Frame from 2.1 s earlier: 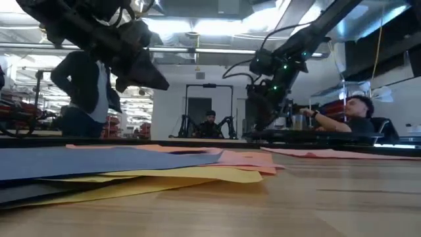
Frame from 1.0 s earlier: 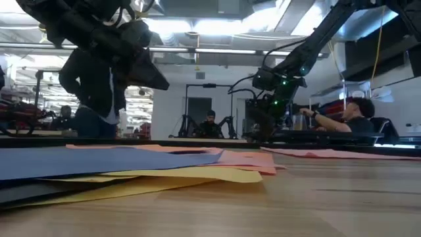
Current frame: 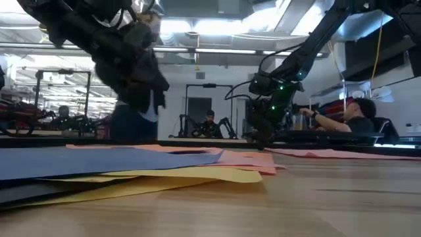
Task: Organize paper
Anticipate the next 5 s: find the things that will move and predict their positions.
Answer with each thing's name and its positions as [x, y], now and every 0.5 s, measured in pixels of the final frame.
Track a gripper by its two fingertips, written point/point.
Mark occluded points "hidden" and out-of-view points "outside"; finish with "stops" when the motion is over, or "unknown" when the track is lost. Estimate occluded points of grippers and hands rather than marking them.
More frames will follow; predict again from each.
right gripper: [259, 149]/[262, 149] [259, 150]/[263, 150] [270, 142]/[274, 142] [280, 135]/[284, 135] [302, 143]/[306, 143] [323, 158]/[328, 158] [309, 153]/[313, 153] [297, 147]/[302, 147] [286, 140]/[291, 140] [282, 145]/[286, 145] [284, 155]/[288, 155]

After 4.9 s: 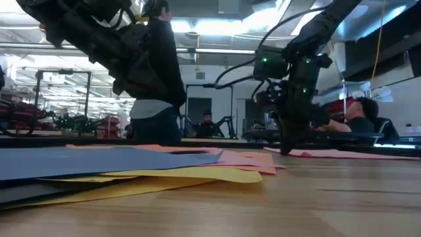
pink paper sheet: [339, 154] [341, 154] [345, 154] [345, 154] [345, 154] [345, 154] [346, 154] [347, 154] [348, 154] stops
right gripper: [282, 155]/[286, 155] [293, 155]/[297, 155] [300, 151]/[304, 151] [287, 152]/[291, 152] [283, 153]/[287, 153] [285, 153]/[289, 153] [276, 147]/[280, 147] [275, 150]/[279, 150] [277, 151]/[281, 151] stops

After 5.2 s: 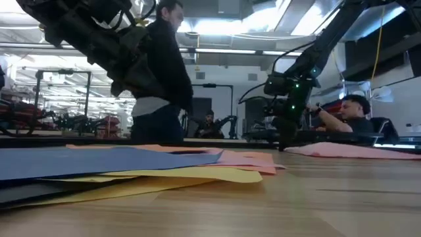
orange paper sheet: [145, 148] [145, 148] [145, 148] [145, 148] [145, 148] [143, 148] [133, 148] [128, 147] stops
left gripper: [163, 97]/[166, 93] [162, 98]/[165, 94] [161, 98]/[164, 93] [158, 100]/[161, 96] [154, 105]/[156, 100] [151, 107]/[154, 103] [151, 107]/[154, 103] [149, 107]/[152, 103] stops
right gripper: [279, 151]/[283, 151] [275, 148]/[279, 148] [268, 131]/[273, 130] [250, 126]/[270, 127] [227, 136]/[270, 138] [214, 146]/[266, 149] [200, 150]/[251, 152] [194, 144]/[246, 144] [203, 144]/[256, 145] [202, 144]/[256, 142] [198, 149]/[245, 150]

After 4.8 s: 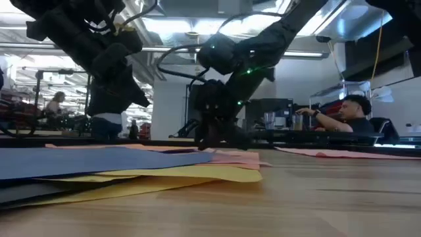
orange paper sheet: [128, 147] [124, 147] [124, 147] [143, 146] [187, 140] [238, 145] [289, 149] [325, 155] [350, 161] [369, 163] [379, 163]
blue paper sheet: [86, 161] [86, 161] [86, 160] [86, 160] [91, 159] [95, 161] [99, 163] stops
right gripper: [199, 149]/[246, 149] [196, 148]/[243, 151] [196, 148]/[244, 151] [206, 140]/[235, 140] [236, 115]/[240, 114] [297, 111]/[301, 110] [359, 107]/[364, 107] [409, 118]/[412, 118] outside outside outside

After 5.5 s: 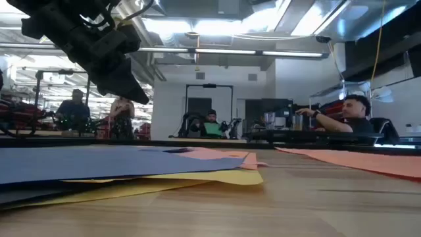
orange paper sheet: [388, 163] [396, 165] [403, 167] stops
left gripper: [146, 104]/[149, 99] [146, 104]/[149, 99] [146, 104]/[149, 99] [146, 104]/[149, 99] [146, 104]/[149, 99] [146, 105]/[149, 100] [144, 106]/[148, 102] [143, 108]/[146, 103] [140, 110]/[144, 105] stops
right gripper: outside outside outside outside outside outside outside [375, 120]/[419, 130] [314, 114]/[354, 112] [252, 123]/[283, 115] [242, 144]/[256, 136]

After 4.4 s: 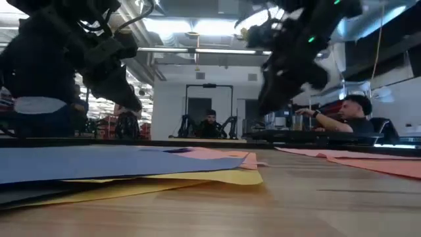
blue paper sheet: [99, 163] [99, 163] [99, 163] [99, 163] [99, 163] [99, 163] [99, 163] [101, 163] [105, 162] [107, 164] [108, 165]
yellow paper sheet: [184, 176] [184, 176] [184, 176] [184, 176] [184, 176] [184, 176] [184, 176] [187, 176] [192, 175] [197, 177] [198, 178]
left gripper: [138, 112]/[142, 107] [138, 112]/[142, 107] [138, 112]/[142, 107] [138, 112]/[142, 107] [133, 113]/[137, 109] [121, 115]/[126, 112] [119, 125]/[124, 122] [129, 139]/[134, 136] [140, 151]/[145, 150] [136, 147]/[141, 146] [136, 144]/[142, 142]
right gripper: [258, 115]/[289, 105] [243, 141]/[261, 133] [238, 157]/[235, 146] [237, 156]/[234, 146] [240, 156]/[235, 146] stops

